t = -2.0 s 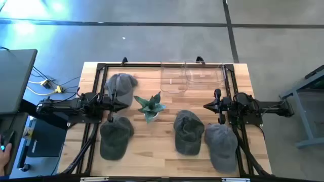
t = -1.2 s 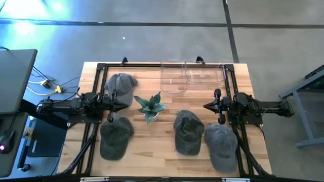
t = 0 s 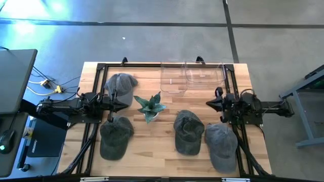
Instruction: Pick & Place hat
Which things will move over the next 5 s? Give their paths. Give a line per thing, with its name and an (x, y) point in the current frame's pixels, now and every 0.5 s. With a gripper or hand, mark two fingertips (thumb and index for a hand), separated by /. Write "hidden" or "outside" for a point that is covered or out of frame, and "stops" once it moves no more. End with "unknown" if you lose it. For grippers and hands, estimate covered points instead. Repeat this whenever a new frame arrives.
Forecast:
dark green baseball cap: (188, 132) (188, 132) (188, 132) (188, 132) (187, 132) (186, 132) (186, 133) (188, 136) (190, 139) (190, 142) (184, 146)
robot's left gripper: (128, 106)/(128, 106) (128, 106)/(128, 106) (127, 104)/(127, 104) (140, 107)/(140, 107) (159, 124)/(159, 124) (181, 129)/(180, 133) (192, 130)/(186, 143) (191, 134)/(187, 144) (190, 135)/(187, 144) (186, 145)/(185, 146) (180, 147)/(180, 147)
robot's right gripper: (207, 103)/(206, 102) (202, 115)/(201, 113) (197, 119)/(197, 113) (193, 124)/(192, 118) (192, 129)/(192, 128) (195, 132)/(195, 132) (195, 133)/(195, 133) (196, 134)/(196, 134) (195, 133)/(195, 133) (200, 138)/(200, 138) (201, 144)/(199, 142)

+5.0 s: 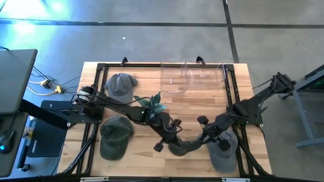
dark green baseball cap: (184, 146) (178, 148) (178, 146) (178, 143) (180, 142) (183, 144) (183, 145) (184, 146) (183, 149) (182, 151) (181, 154)
robot's left gripper: (180, 147)/(180, 147) (182, 142)/(182, 142) (179, 142)/(179, 142) (173, 148)/(172, 150) (181, 144)/(176, 152) (184, 143)/(183, 146) (184, 144)/(183, 144) (184, 142)/(184, 142) (187, 140)/(182, 148) (182, 155)/(175, 160) (179, 157)/(179, 158)
robot's right gripper: (201, 144)/(199, 142) (194, 149)/(189, 141) (198, 154)/(193, 149) (194, 148)/(194, 148) (193, 145)/(193, 145) (196, 147)/(196, 147) (200, 154)/(194, 148) (195, 148)/(194, 147) (193, 145)/(193, 145) (194, 146)/(194, 146) (200, 152)/(198, 151)

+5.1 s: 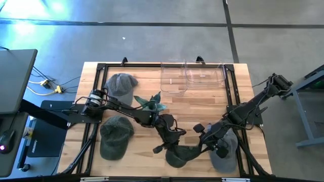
dark green baseball cap: (181, 154) (181, 148) (185, 146) (187, 147) (189, 149) (187, 126) (180, 93) (174, 78) (173, 77) (174, 75) (173, 74)
hand on the left: outside outside outside outside outside outside outside outside (144, 181)/(148, 176) (141, 178)/(145, 172) (136, 172)/(142, 164)
robot's left gripper: (180, 157)/(179, 157) (182, 149)/(182, 149) (179, 148)/(179, 148) (178, 148)/(175, 152) (177, 146)/(177, 147) (177, 121)/(177, 121) (174, 86)/(174, 86) (170, 65)/(170, 65) (166, 76)/(166, 76) (167, 70)/(167, 70) (166, 66)/(165, 69)
robot's right gripper: (201, 154)/(198, 150) (201, 154)/(194, 146) (206, 157)/(201, 153) (199, 150)/(199, 150) (203, 148)/(202, 147) (192, 123)/(192, 123) (185, 82)/(185, 82) (182, 67)/(182, 67) (181, 71)/(181, 71) (180, 66)/(180, 66) (181, 66)/(181, 65)

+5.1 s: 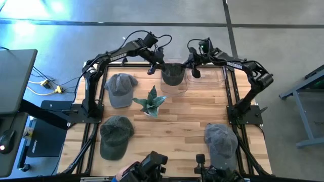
hand on the left: (136, 171)/(141, 163) (136, 171)/(141, 163) (139, 171)/(145, 164) (139, 172)/(146, 166) (138, 171)/(144, 166) (133, 168)/(139, 160) (130, 167)/(136, 159) (134, 167)/(140, 159) (138, 167)/(144, 159) (136, 167)/(142, 158) (136, 169)/(143, 160)
hand on the right: outside outside (215, 170)/(220, 160) (217, 173)/(222, 163) (216, 173)/(220, 163) (213, 174)/(214, 161) (212, 177)/(211, 160) (211, 176)/(211, 161) (213, 175)/(212, 162) (214, 178)/(212, 161) (214, 177)/(213, 164)
robot's left gripper: (166, 66)/(165, 69) (166, 67)/(165, 70) (167, 68)/(166, 71) (168, 68)/(167, 71) (165, 73)/(164, 75) (163, 65)/(163, 66) (162, 61)/(162, 62) (165, 62)/(163, 67) (168, 65)/(166, 70) (168, 64)/(166, 69) (161, 54)/(161, 60)
robot's right gripper: (182, 67)/(181, 66) (182, 69)/(181, 62) (183, 70)/(182, 66) (187, 73)/(187, 73) (187, 73)/(187, 73) (184, 64)/(184, 62) (184, 63)/(184, 58) (183, 64)/(182, 60) (185, 67)/(185, 67) (185, 66)/(185, 64) (191, 60)/(192, 54)

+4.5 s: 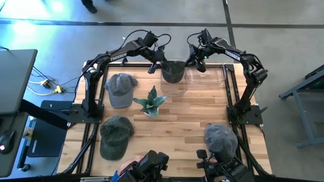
gray baseball cap: (222, 147) (222, 147) (222, 147) (222, 147) (222, 147) (222, 147) (222, 147) (222, 147) (221, 147) (219, 147) (205, 142)
robot's left gripper: (168, 63)/(166, 69) (160, 54)/(160, 60) (159, 53)/(159, 60) (154, 63)/(154, 70) (161, 100)/(162, 108) (162, 136)/(159, 145) (171, 148)/(166, 154) (176, 145)/(172, 151) (176, 144)/(171, 150) (177, 140)/(173, 146) (180, 137)/(177, 143)
robot's right gripper: (186, 66)/(185, 64) (191, 59)/(193, 53) (189, 57)/(191, 52) (184, 74)/(185, 71) (189, 100)/(189, 98) (194, 128)/(194, 127) (204, 133)/(202, 127) (223, 133)/(225, 126) (228, 142)/(227, 135) (221, 136)/(221, 135) (210, 134)/(210, 134)

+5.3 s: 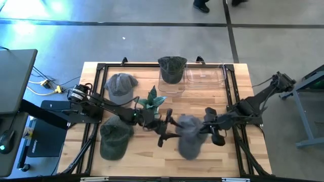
gray baseball cap: (191, 136) (188, 129) (190, 137) (192, 145) (190, 145) (189, 146) (188, 147) (187, 149) stops
robot's left gripper: (184, 129)/(182, 137) (195, 123)/(192, 135) (194, 128)/(190, 140) (190, 134)/(188, 139) (186, 136)/(186, 136) (186, 136)/(186, 136) (184, 137)/(184, 137) (183, 139)/(183, 140) (184, 139)/(183, 139) (186, 136)/(185, 138) (190, 135)/(186, 140)
robot's right gripper: (200, 132)/(200, 131) (198, 129)/(198, 128) (200, 132)/(199, 131) (202, 138)/(200, 135) (204, 138)/(202, 129) (204, 142)/(199, 135) (218, 152)/(213, 150) (204, 142)/(201, 137) (205, 145)/(199, 137) (205, 150)/(199, 143) (206, 151)/(204, 149)

